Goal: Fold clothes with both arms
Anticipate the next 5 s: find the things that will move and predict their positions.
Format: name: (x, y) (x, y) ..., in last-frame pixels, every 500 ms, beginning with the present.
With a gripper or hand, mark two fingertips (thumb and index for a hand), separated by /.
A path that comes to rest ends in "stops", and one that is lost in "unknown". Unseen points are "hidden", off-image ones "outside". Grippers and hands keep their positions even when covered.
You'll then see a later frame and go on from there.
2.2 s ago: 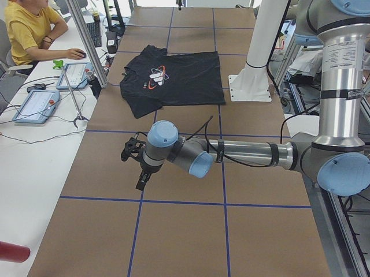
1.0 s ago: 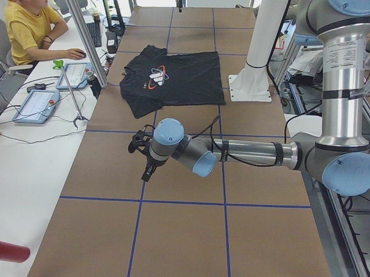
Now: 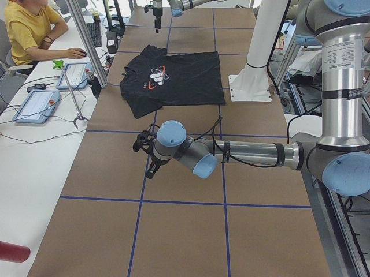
hand on the left: (39, 48)/(42, 51) (39, 48)/(42, 51) (39, 48)/(42, 51) (39, 48)/(42, 51) (39, 48)/(42, 51) (39, 48)/(42, 51) (50, 42)/(52, 43) (63, 35)/(67, 33) (74, 29)/(78, 25) (75, 29)/(79, 26) (76, 29)/(81, 27)
robot's left gripper: (150, 173)/(161, 157) (152, 171)/(162, 154) (152, 169)/(163, 153) (152, 168)/(163, 152) (152, 167)/(163, 151) (152, 167)/(163, 150) (152, 167)/(163, 151) (153, 168)/(163, 151) (154, 169)/(164, 152) (153, 165)/(164, 149) (152, 162)/(162, 145)
robot's right gripper: (157, 33)/(159, 30) (148, 34)/(152, 31) (147, 36)/(151, 33) (145, 43)/(150, 40) (147, 45)/(151, 42) (147, 47)/(151, 44) (148, 47)/(151, 44) (148, 47)/(150, 46) (148, 47)/(148, 47) (147, 46)/(147, 46) (148, 52)/(149, 52)

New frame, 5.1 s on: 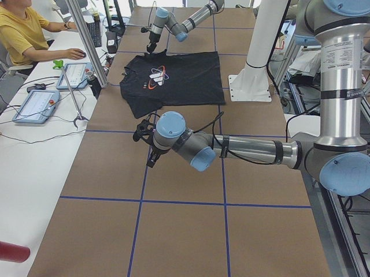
robot's left gripper: (152, 162)/(161, 145) (151, 161)/(161, 144) (143, 152)/(153, 135) (140, 118)/(147, 104) (138, 113)/(144, 100) (135, 116)/(139, 104) (133, 118)/(135, 107) (135, 117)/(136, 111) stops
robot's right gripper: (149, 56)/(149, 56) (148, 63)/(148, 63) (144, 63)/(147, 62) (151, 56)/(156, 54) (159, 52)/(163, 50) (161, 49)/(166, 48) stops

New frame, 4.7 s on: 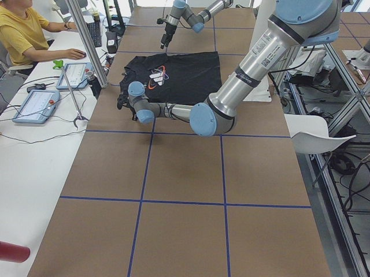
hand on the left: (76, 29)/(81, 27) (76, 29)/(81, 27) (76, 29)/(81, 27) (76, 29)/(81, 27) (76, 29)/(81, 28) (76, 31)/(81, 30) (78, 35)/(83, 35) (78, 37)/(83, 38) (78, 40)/(83, 40) (77, 38)/(82, 38) (76, 34)/(81, 33)
robot's left gripper: (136, 119)/(137, 114) (137, 119)/(138, 114) (137, 118)/(138, 114) (137, 112)/(137, 112) (141, 92)/(141, 92) (146, 81)/(146, 81) (143, 82)/(143, 82) (143, 83)/(143, 82) (142, 85)/(141, 77) (148, 77)/(147, 64) (161, 78)/(161, 64)
robot's right gripper: (162, 49)/(167, 47) (163, 49)/(167, 47) (163, 49)/(167, 47) (163, 49)/(167, 47) (163, 48)/(167, 47) (163, 48)/(167, 46) (163, 48)/(168, 46) (163, 48)/(167, 46) (163, 48)/(167, 46) (169, 43)/(174, 42) (186, 43)/(192, 40)

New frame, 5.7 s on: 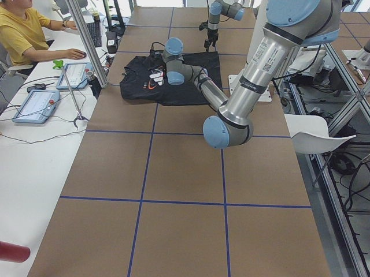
robot's left gripper: (164, 76)/(164, 62) (164, 76)/(164, 62) (165, 76)/(164, 62) (165, 77)/(165, 63) (166, 78)/(165, 64) (190, 85)/(185, 73) (216, 96)/(209, 85) (226, 105)/(219, 96) (227, 106)/(221, 99) (226, 105)/(223, 101) (224, 103)/(224, 103)
robot's right gripper: (207, 51)/(213, 46) (211, 51)/(217, 47) (214, 53)/(219, 50) (216, 53)/(218, 52) (217, 52)/(217, 52) (218, 49)/(218, 49) stops

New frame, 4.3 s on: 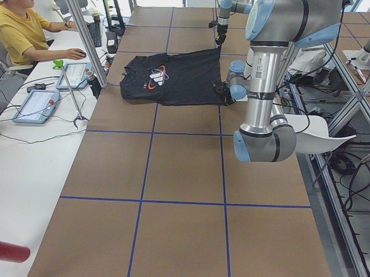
black printed T-shirt: (173, 78) (173, 78) (173, 78) (175, 78) (178, 77) (178, 76) (174, 76) (166, 77) (163, 78) stops
robot's left gripper: (226, 106)/(223, 100) (225, 103)/(225, 103) (224, 100)/(224, 100) (225, 99)/(225, 99) (226, 98)/(226, 98) (225, 89)/(225, 89) (204, 71)/(204, 71) (178, 72)/(178, 72) (164, 80)/(164, 80) (155, 89)/(155, 89) (143, 94)/(143, 94)
robot's right gripper: (220, 49)/(220, 49) (220, 49)/(220, 49) (220, 49)/(220, 49) (221, 48)/(221, 48) (226, 45)/(226, 45) (226, 39)/(226, 39) (215, 36)/(215, 36) (196, 36)/(196, 36) (180, 37)/(180, 37) (168, 40)/(168, 40) (160, 45)/(160, 45)

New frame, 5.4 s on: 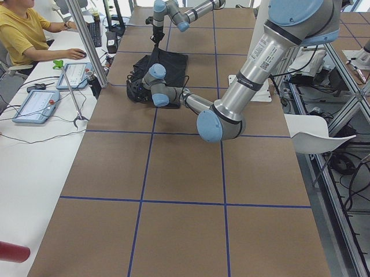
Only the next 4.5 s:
black printed T-shirt: (160, 78) (160, 79) (160, 79) (160, 79) (160, 79) (160, 79) (160, 79) (160, 79) (165, 77) (171, 74)
hand on the left: (75, 28)/(81, 27) (75, 28)/(81, 27) (75, 28)/(81, 27) (75, 28)/(81, 27) (75, 28)/(81, 27) (75, 28)/(81, 27) (75, 28)/(81, 27) (75, 28)/(81, 27) (79, 27)/(85, 25) (84, 25)/(91, 23)
hand on the right: (80, 51)/(87, 54) (80, 51)/(87, 54) (80, 51)/(86, 53) (79, 50)/(85, 53) (78, 50)/(83, 52) (78, 44)/(83, 46) (78, 41)/(84, 43) (79, 41)/(84, 44) (79, 45)/(85, 48) (80, 50)/(85, 53)
robot's left gripper: (138, 97)/(138, 97) (135, 99)/(135, 99) (131, 103)/(129, 98) (130, 102)/(126, 93) (131, 100)/(127, 91) stops
robot's right gripper: (158, 46)/(158, 46) (156, 47)/(156, 47) (151, 48)/(155, 46) (155, 43)/(163, 40) (172, 44)/(181, 43) (174, 49)/(182, 49) (175, 55)/(182, 55) (178, 55)/(181, 55) (185, 50)/(185, 50) (200, 49)/(200, 49)

